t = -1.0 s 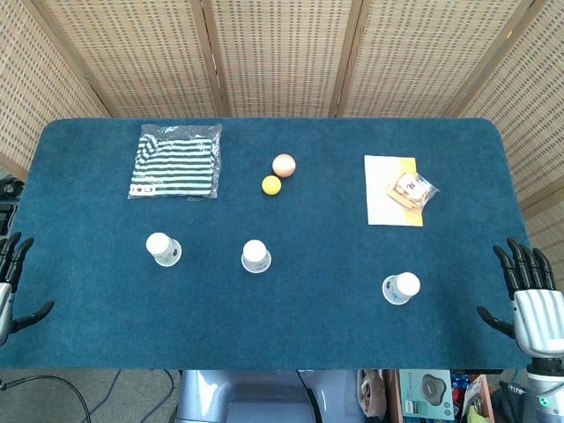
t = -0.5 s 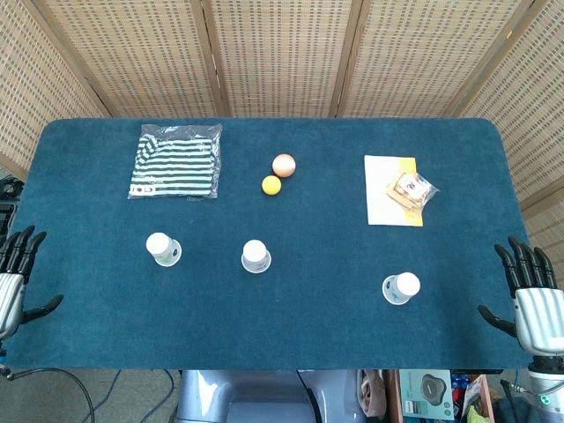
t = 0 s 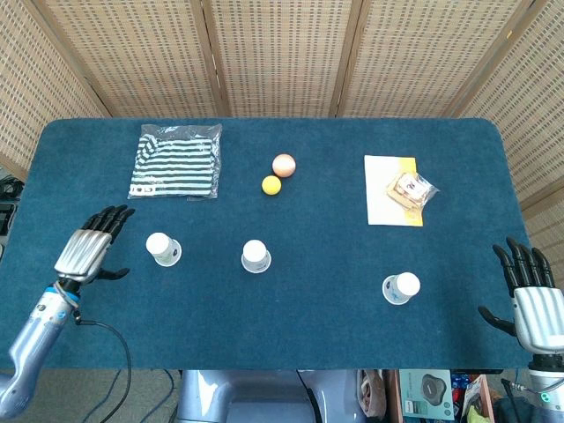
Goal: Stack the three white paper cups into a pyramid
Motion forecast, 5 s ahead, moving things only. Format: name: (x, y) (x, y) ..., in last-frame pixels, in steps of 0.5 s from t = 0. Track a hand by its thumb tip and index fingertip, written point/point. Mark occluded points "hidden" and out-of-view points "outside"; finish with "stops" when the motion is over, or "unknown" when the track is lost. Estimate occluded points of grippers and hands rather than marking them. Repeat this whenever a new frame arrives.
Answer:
white paper cup: (163, 249) (163, 249) (168, 248) (199, 248) (219, 251) (225, 253) stops
left robot hand: (129, 270)/(134, 210) (151, 261)/(156, 220) (163, 257)/(167, 226) (193, 258)/(199, 229) (213, 260)/(222, 231) (221, 266)/(239, 216) (160, 250)/(161, 188) (69, 271)/(44, 207) (70, 275)/(50, 209) (71, 276)/(53, 210) (73, 277)/(55, 210)
right robot hand: (479, 308)/(494, 246) (484, 307)/(501, 245) (487, 307)/(505, 244) (487, 307)/(505, 244) (492, 306)/(513, 243) (493, 307)/(516, 244) (480, 312)/(493, 249) (424, 311)/(412, 256) (406, 306)/(391, 261) (402, 297)/(394, 269) (396, 291)/(389, 267)

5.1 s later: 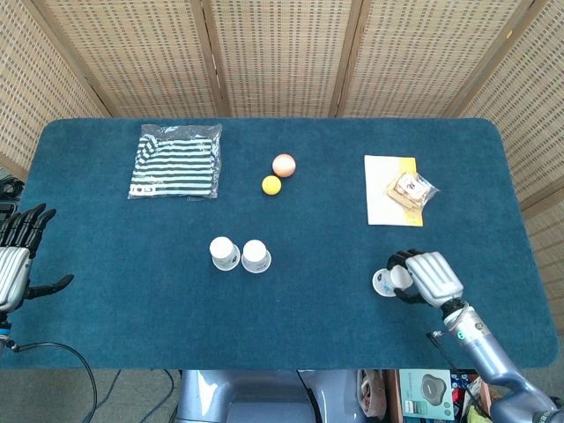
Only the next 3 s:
white paper cup: (391, 280) (312, 255) (246, 244) (238, 242) (238, 244) hidden (238, 245)
left robot hand: (73, 277)/(55, 211) (69, 273)/(49, 207) (64, 270)/(41, 204) (63, 268)/(40, 202) (63, 268)/(40, 202) (60, 268)/(37, 202) (59, 269)/(35, 202)
right robot hand: (395, 290)/(388, 266) (317, 267)/(300, 241) (250, 257)/(225, 229) (239, 256)/(214, 226) (237, 257)/(213, 228) (234, 260)/(208, 226) (254, 253)/(227, 211)

